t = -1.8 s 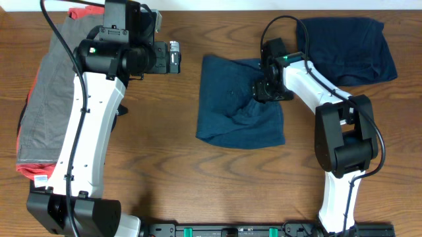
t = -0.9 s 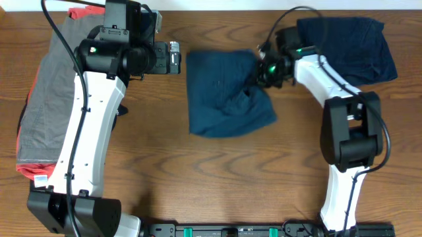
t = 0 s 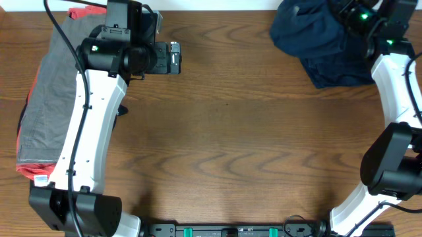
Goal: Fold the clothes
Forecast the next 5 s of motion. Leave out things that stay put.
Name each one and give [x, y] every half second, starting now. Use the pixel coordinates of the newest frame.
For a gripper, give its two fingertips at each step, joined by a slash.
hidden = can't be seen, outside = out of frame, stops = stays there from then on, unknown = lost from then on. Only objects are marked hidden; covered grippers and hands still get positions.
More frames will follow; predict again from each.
folded navy blue shorts: [310, 28] [340, 32] [339, 36] [342, 43] [344, 44] [343, 45] [343, 47] [343, 49] stops
robot's right gripper: outside outside [359, 8]/[359, 8] [346, 46]/[353, 59] [348, 38]/[367, 45] [333, 19]/[366, 20] [324, 51]/[353, 54] [342, 34]/[377, 37] outside [357, 29]/[406, 29] [326, 64]/[370, 61]

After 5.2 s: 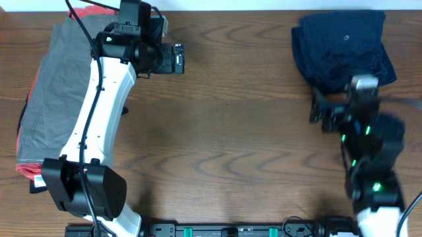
robot's left gripper: [152, 62]/[184, 62] [152, 62]/[184, 62] [152, 62]/[184, 62] [152, 62]/[184, 62] [151, 62]/[183, 62] [147, 60]/[180, 60] [100, 56]/[146, 57] [81, 94]/[124, 90] [108, 124]/[144, 123] [115, 131]/[149, 131] [116, 133]/[150, 132]
robot's right gripper: [312, 92]/[351, 88] [303, 130]/[337, 127] [306, 132]/[341, 130] stops

